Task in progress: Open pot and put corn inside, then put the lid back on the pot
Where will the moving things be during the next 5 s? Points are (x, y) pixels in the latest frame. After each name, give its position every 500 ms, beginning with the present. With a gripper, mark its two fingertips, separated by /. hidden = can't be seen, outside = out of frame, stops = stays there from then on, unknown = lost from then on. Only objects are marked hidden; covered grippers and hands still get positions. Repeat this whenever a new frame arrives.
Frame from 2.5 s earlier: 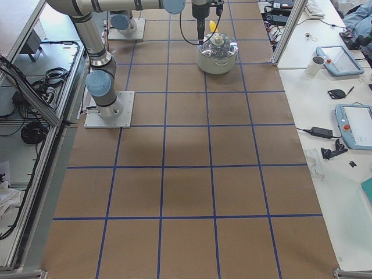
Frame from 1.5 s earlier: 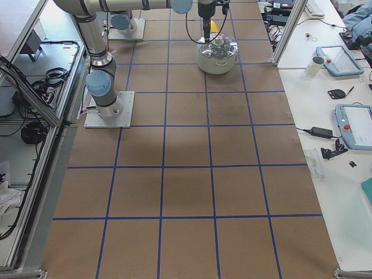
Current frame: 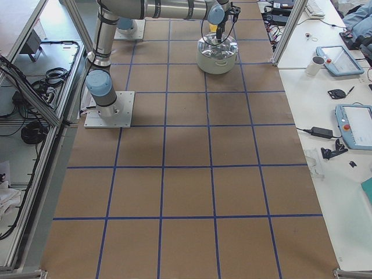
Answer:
glass pot lid: (217, 45) (217, 45) (218, 44) (218, 39) (215, 39) (210, 40) (206, 42) stops
yellow corn cob: (213, 27) (213, 27) (213, 27) (213, 26) (215, 22) (216, 17) (218, 13) (221, 21) (221, 33) (221, 45) (219, 48)
left gripper: (219, 40)/(219, 35) (218, 42)/(218, 38) (218, 42)/(218, 38) (219, 36)/(219, 33) (216, 36)/(216, 33) (212, 37)/(212, 34) (208, 38)/(208, 35) stops
right gripper: (210, 20)/(217, 20) (210, 24)/(216, 24) (210, 27)/(216, 27) (210, 26)/(216, 26) (212, 22)/(218, 22) (213, 17)/(219, 17) (215, 14)/(221, 13) (217, 21)/(223, 20) (218, 33)/(224, 31) (217, 43)/(224, 41) (216, 31)/(223, 30)

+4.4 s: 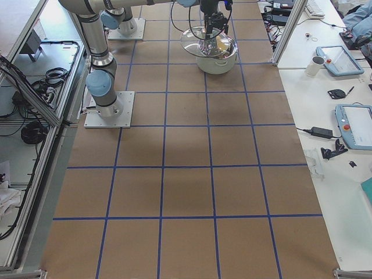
glass pot lid: (206, 42) (206, 42) (206, 42) (207, 41) (212, 37) (217, 34) (216, 38) (216, 41) stops
yellow corn cob: (221, 45) (219, 48) (217, 51) stops
left gripper: (208, 38)/(208, 35) (208, 38)/(208, 35) (208, 38)/(208, 35) (210, 37)/(209, 34) (215, 34)/(214, 31) (219, 31)/(219, 28) (218, 35)/(218, 32) (218, 38)/(218, 36) stops
right gripper: (217, 44)/(224, 42) (216, 33)/(223, 31) (215, 21)/(223, 20) (214, 13)/(222, 12) outside outside outside outside outside outside outside

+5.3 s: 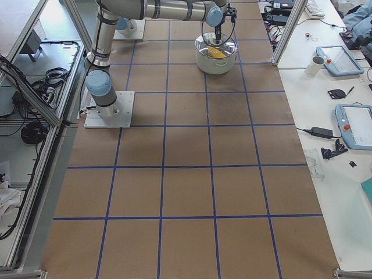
left gripper: (217, 41)/(217, 38) (218, 42)/(218, 39) (218, 42)/(218, 39) (219, 42)/(219, 39) (219, 43)/(219, 40) (219, 43)/(219, 40) (219, 43)/(219, 40) (219, 43)/(219, 39) (220, 43)/(220, 38) (216, 42)/(216, 37) (210, 42)/(210, 36)

